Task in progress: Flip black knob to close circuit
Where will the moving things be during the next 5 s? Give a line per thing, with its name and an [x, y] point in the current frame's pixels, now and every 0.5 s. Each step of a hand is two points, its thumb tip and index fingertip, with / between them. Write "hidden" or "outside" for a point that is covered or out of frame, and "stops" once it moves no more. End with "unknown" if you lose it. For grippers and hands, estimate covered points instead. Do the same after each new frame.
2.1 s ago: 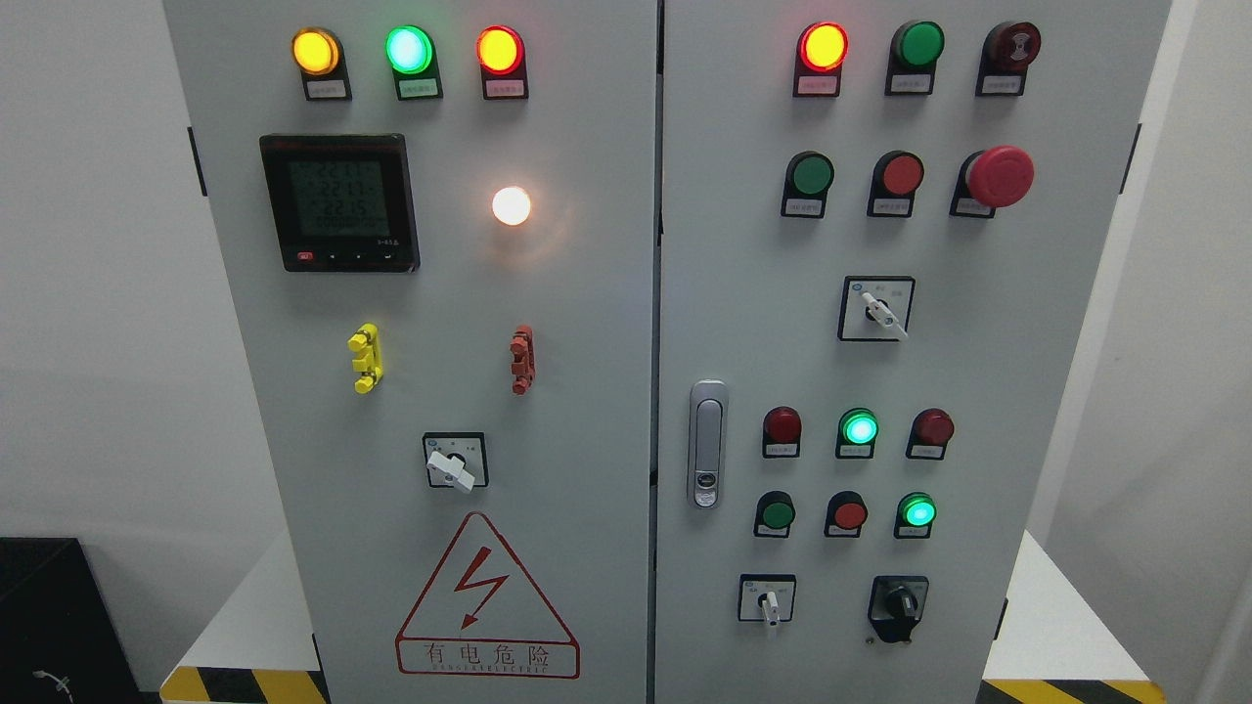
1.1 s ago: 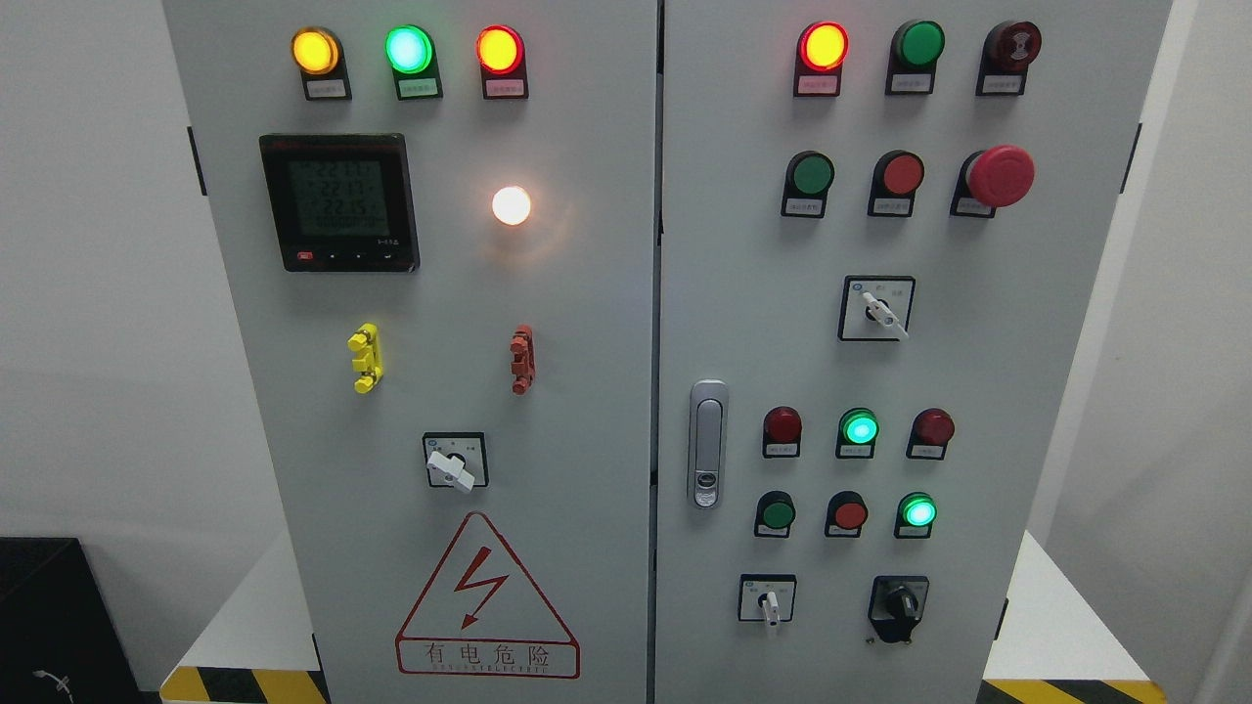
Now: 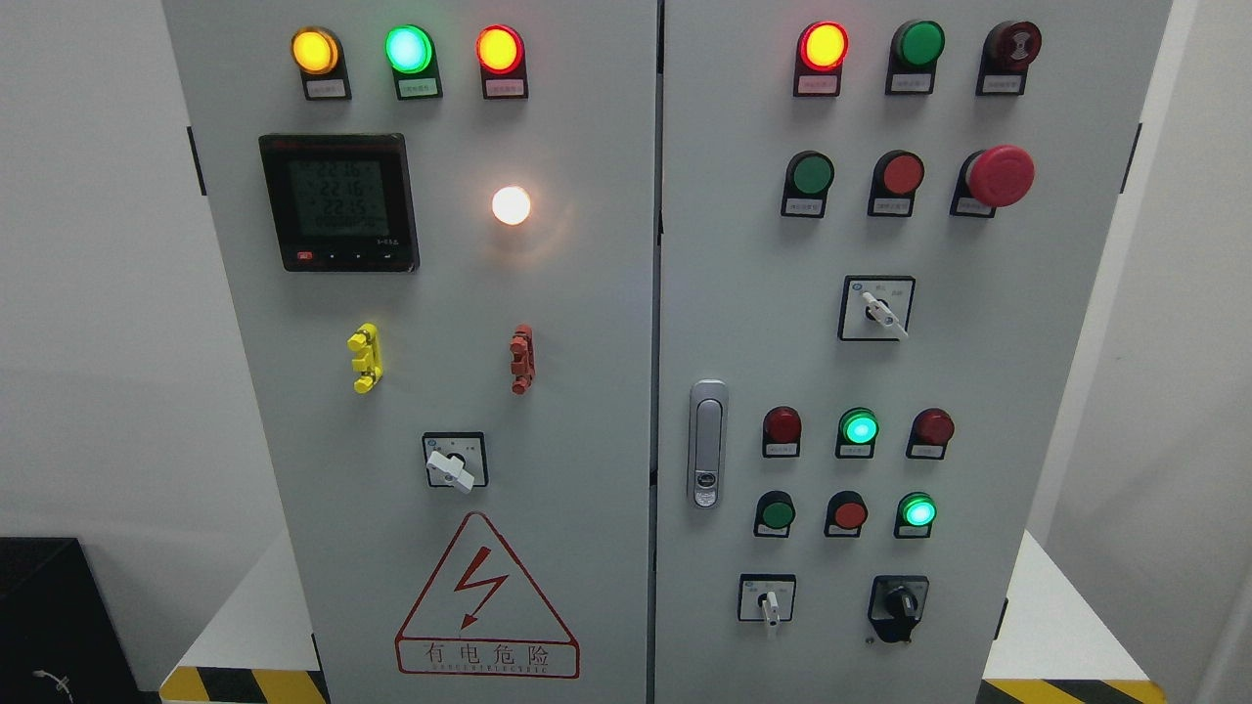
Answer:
right robot hand: outside outside outside outside outside outside [883, 697]/[941, 699] [883, 663]/[950, 682] [894, 636]/[960, 669] stops

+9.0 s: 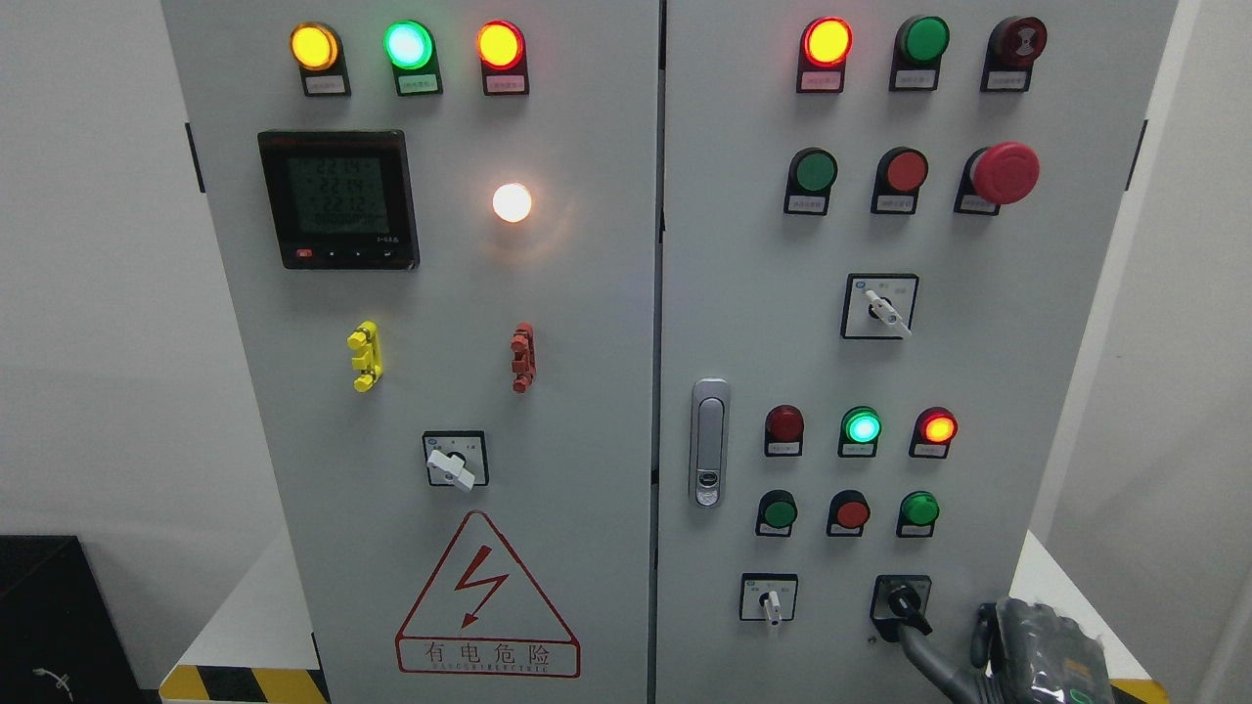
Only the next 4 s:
right robot hand: [906, 630]/[978, 659] [892, 633]/[964, 661] [879, 637]/[950, 662] [877, 652]/[929, 665] [892, 682]/[900, 670] [901, 698]/[893, 674] [898, 692]/[920, 678] [900, 702]/[902, 690] [902, 702]/[905, 695]

